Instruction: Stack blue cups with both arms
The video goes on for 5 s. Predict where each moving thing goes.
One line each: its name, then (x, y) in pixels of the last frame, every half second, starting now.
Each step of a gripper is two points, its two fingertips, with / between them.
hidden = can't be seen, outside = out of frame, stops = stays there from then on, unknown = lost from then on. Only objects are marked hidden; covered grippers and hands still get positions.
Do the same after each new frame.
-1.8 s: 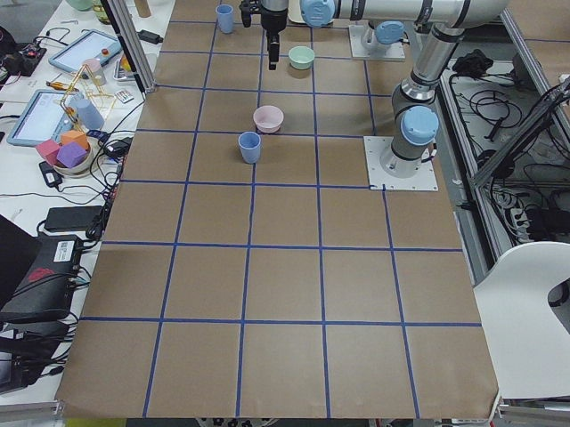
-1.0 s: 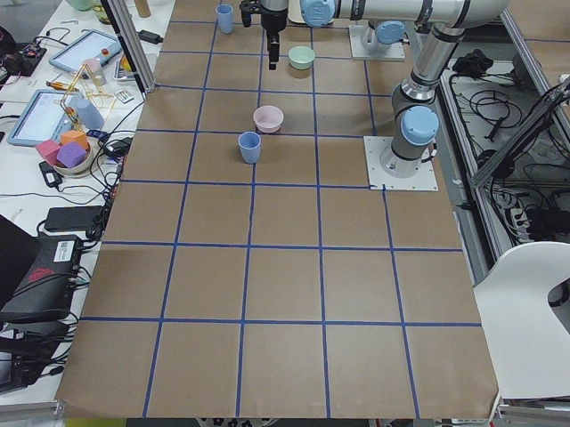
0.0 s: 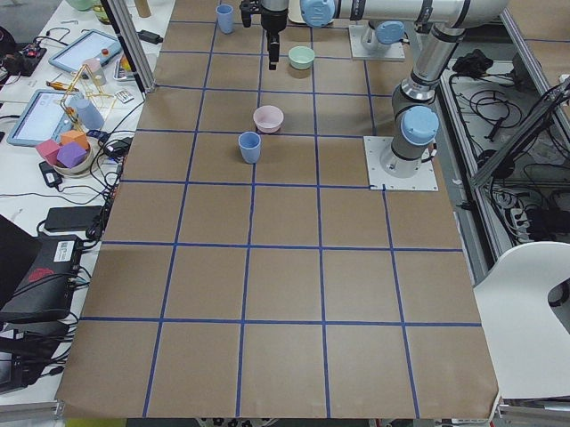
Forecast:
blue cup: (250, 148) (250, 148) (250, 148) (250, 148) (250, 148) (241, 145) (242, 123) (246, 96) (249, 77) stops
blue cup: (225, 19) (225, 19) (225, 19) (225, 19) (225, 19) (225, 19) (225, 19) (225, 19) (226, 18) (230, 14) (235, 11)
right gripper: (273, 69)/(273, 65) (271, 73)/(271, 68) (263, 94)/(263, 89) (255, 118)/(255, 112) (247, 142)/(247, 136) (240, 139)/(240, 135) (241, 117)/(241, 113) (245, 90)/(245, 86) (248, 71)/(248, 67) (248, 70)/(248, 66) (248, 62)/(248, 58)

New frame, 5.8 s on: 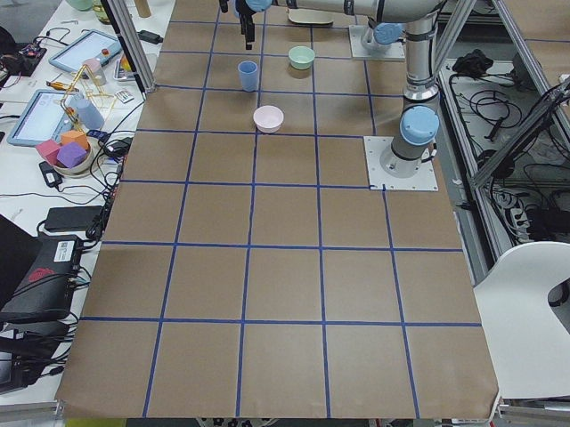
blue cup: (241, 7) (244, 22) (245, 40) (244, 51) (244, 56) (245, 60) stops
right gripper: (248, 50)/(248, 45) (275, 55)/(275, 50) (279, 69)/(279, 64) (277, 74)/(277, 70) stops
left gripper: outside (243, 15)/(246, 12) (244, 32)/(247, 29) (243, 43)/(246, 41) (244, 47)/(248, 44) (246, 49)/(250, 45) (248, 50)/(252, 45) outside outside outside outside

